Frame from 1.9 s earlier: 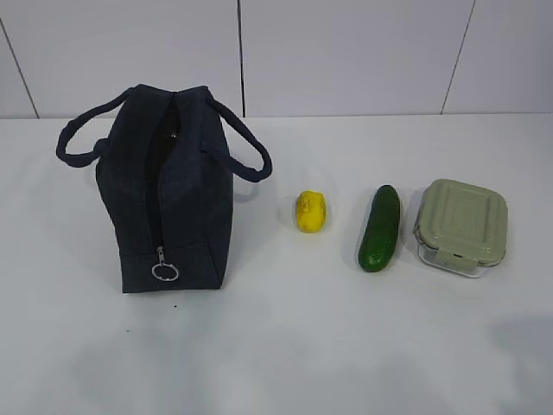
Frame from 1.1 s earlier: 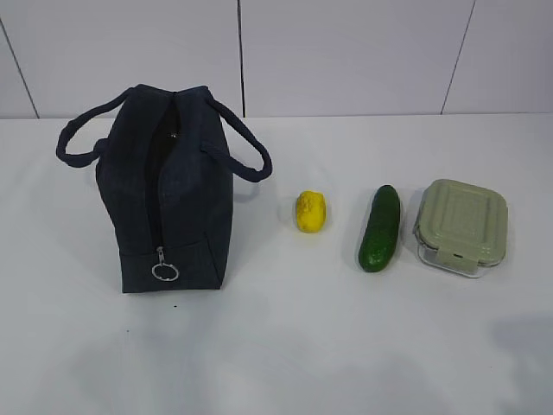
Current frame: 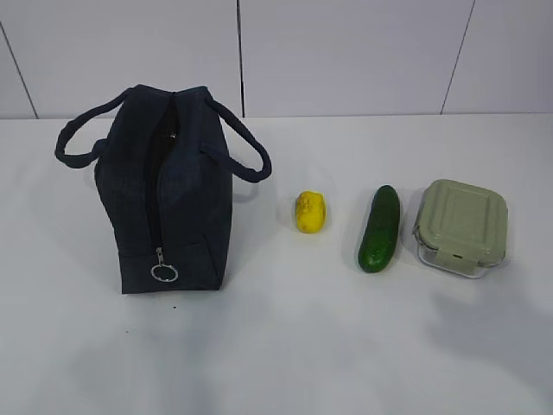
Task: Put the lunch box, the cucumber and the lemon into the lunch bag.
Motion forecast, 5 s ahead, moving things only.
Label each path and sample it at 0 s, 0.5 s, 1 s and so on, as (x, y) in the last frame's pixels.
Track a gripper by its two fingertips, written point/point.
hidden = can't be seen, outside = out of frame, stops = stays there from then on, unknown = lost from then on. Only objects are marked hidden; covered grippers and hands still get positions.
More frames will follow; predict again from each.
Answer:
robot's right gripper: outside (531, 224)/outside (470, 166)/(492, 190) (511, 193)/(525, 220) (511, 214)/(533, 247) (533, 214)/(547, 248) (523, 228)/(535, 262) (506, 210)/(519, 239) (490, 221)/(502, 250) (483, 207)/(495, 234) (480, 213)/(492, 240)

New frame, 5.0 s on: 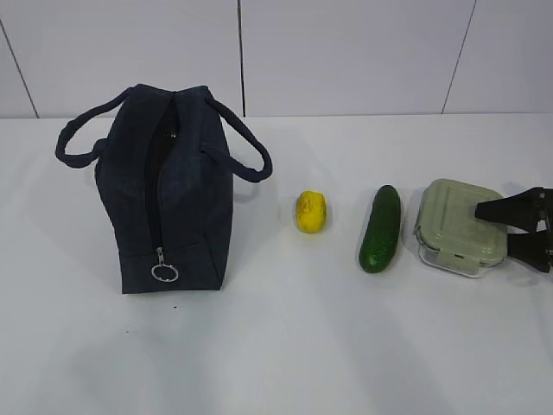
green-lidded lunch box: (461, 227) (461, 227) (460, 228) (459, 228) (456, 232) (455, 235) (458, 238) (456, 239) (451, 240) stops
robot's left gripper: outside outside outside outside outside outside outside outside outside (30, 151)/(61, 149) (93, 135)/(119, 130)
robot's right gripper: (480, 213)/(492, 240) (478, 216)/(490, 244) (478, 221)/(489, 246) (479, 223)/(488, 244) (479, 226)/(486, 243) (479, 227)/(485, 244) (481, 228)/(488, 245) (484, 228)/(493, 244) (471, 229)/(480, 245) stops

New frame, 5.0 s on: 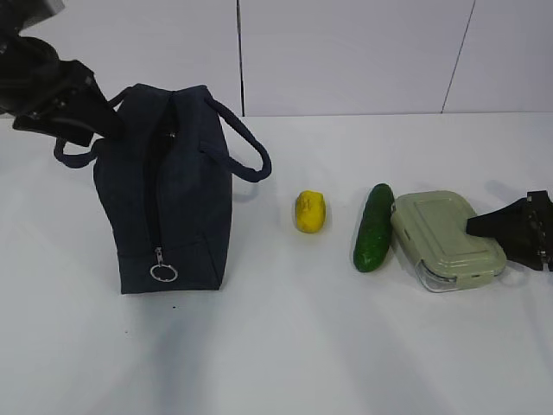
navy lunch bag: (164, 188) (151, 189) (109, 193) (86, 186) (101, 189) (117, 193) (117, 193) (117, 193) (117, 193) (120, 194) (124, 196)
green-lidded lunch box: (448, 240) (448, 240) (448, 240) (447, 240) (447, 239) (446, 238) (440, 220) (433, 202) (427, 184) (374, 169) (321, 154)
robot's left gripper: (93, 135)/(119, 130) (104, 170)/(110, 171) (64, 163)/(65, 163) (74, 147)/(75, 147) (125, 169)/(126, 170) (125, 168)/(126, 168) (127, 168)/(128, 169) (127, 168)/(128, 169) (127, 168)/(128, 169) (129, 170)/(130, 170) (132, 174)/(133, 175)
robot's right gripper: (471, 229)/(480, 245) (471, 229)/(480, 245) (471, 229)/(480, 245) (471, 230)/(480, 246) (471, 230)/(480, 247) (472, 229)/(480, 246) (472, 226)/(480, 243) (480, 200)/(489, 218) (451, 173)/(460, 190) (391, 159)/(400, 177) (333, 137)/(343, 154)

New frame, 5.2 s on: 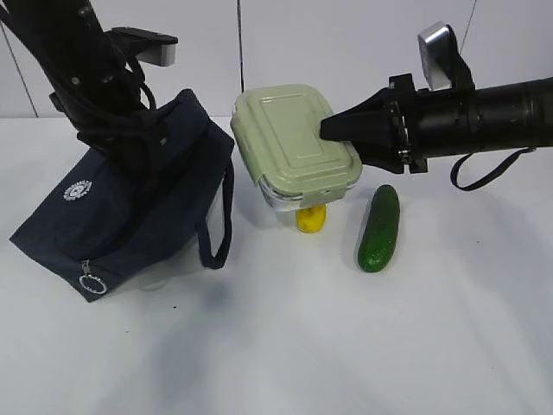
navy lunch bag: (126, 196) (148, 200) (165, 199) (164, 196) (171, 200) (181, 207) (189, 210) stops
green-lidded lunch box: (296, 147) (289, 156) (285, 176) (255, 200) (233, 194) (207, 207) (206, 216) (204, 221) stops
robot's left gripper: (141, 176)/(142, 177) (168, 177)/(169, 177) (189, 169)/(190, 169) (204, 171)/(205, 171) (214, 172)/(214, 172) (222, 170)/(223, 170) (234, 178)/(235, 178) stops
robot's right gripper: (322, 132)/(332, 149) (315, 141)/(324, 158) (310, 161)/(319, 177) (277, 183)/(287, 198) (248, 161)/(260, 175) (215, 177)/(227, 191) (217, 192)/(230, 204) (225, 207)/(240, 216) (222, 200)/(236, 212) (308, 150)/(320, 164) (371, 168)/(392, 179)

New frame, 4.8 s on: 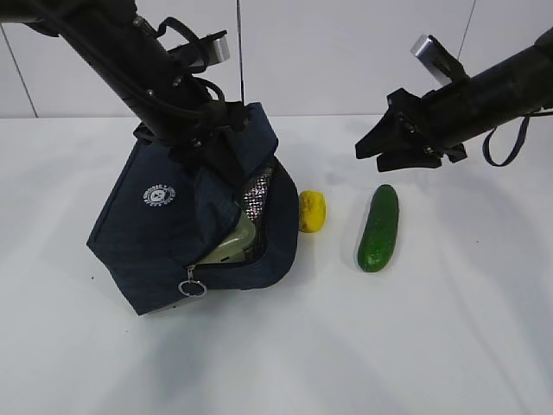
navy lunch bag: (193, 209) (193, 209) (193, 209) (193, 209) (193, 209) (211, 195) (219, 188) (219, 188) (218, 188) (201, 186) (184, 183)
green-lidded lunch box: (205, 224) (205, 224) (205, 224) (205, 224) (205, 224) (223, 209) (229, 202) (229, 202) (229, 203) (213, 204) (195, 203)
green cucumber: (378, 228) (378, 228) (378, 228) (376, 225) (371, 204) (339, 174) (288, 184) (259, 189) (242, 194) hidden hidden
robot's left gripper: (237, 181)/(238, 181) (237, 181)/(238, 181) (237, 181)/(238, 181) (237, 181)/(238, 181) (237, 181)/(238, 181) (250, 159)/(251, 159) (256, 150)/(257, 150) (256, 149)/(257, 149) (256, 149)/(257, 149) (231, 152)/(231, 152) (198, 149)/(198, 149)
robot's right gripper: (357, 153)/(374, 165) (392, 187)/(417, 196) (375, 198)/(401, 208) (367, 210)/(394, 222) (361, 199)/(379, 207) (319, 157)/(332, 167) (264, 163)/(276, 173) (232, 157)/(244, 172) (241, 148)/(257, 168) (301, 145)/(319, 163) (308, 183)/(333, 193)

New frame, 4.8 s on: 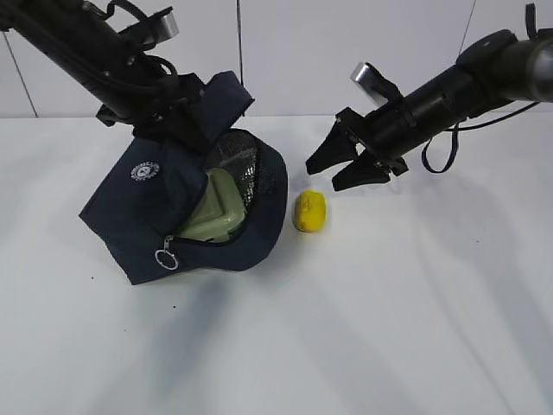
yellow lemon: (310, 212) (310, 212) (310, 212) (299, 197) (280, 171) (262, 147) (247, 157) (231, 167) (223, 169) (222, 163) (222, 157)
robot's right gripper: (311, 171)/(333, 185) (296, 187)/(324, 194) (303, 192)/(333, 197) (300, 209)/(321, 214) (279, 162)/(295, 167) (253, 144)/(268, 152) (231, 145)/(246, 156) (224, 135)/(244, 151) (268, 142)/(287, 155) (267, 173)/(278, 180) (264, 152)/(265, 152)

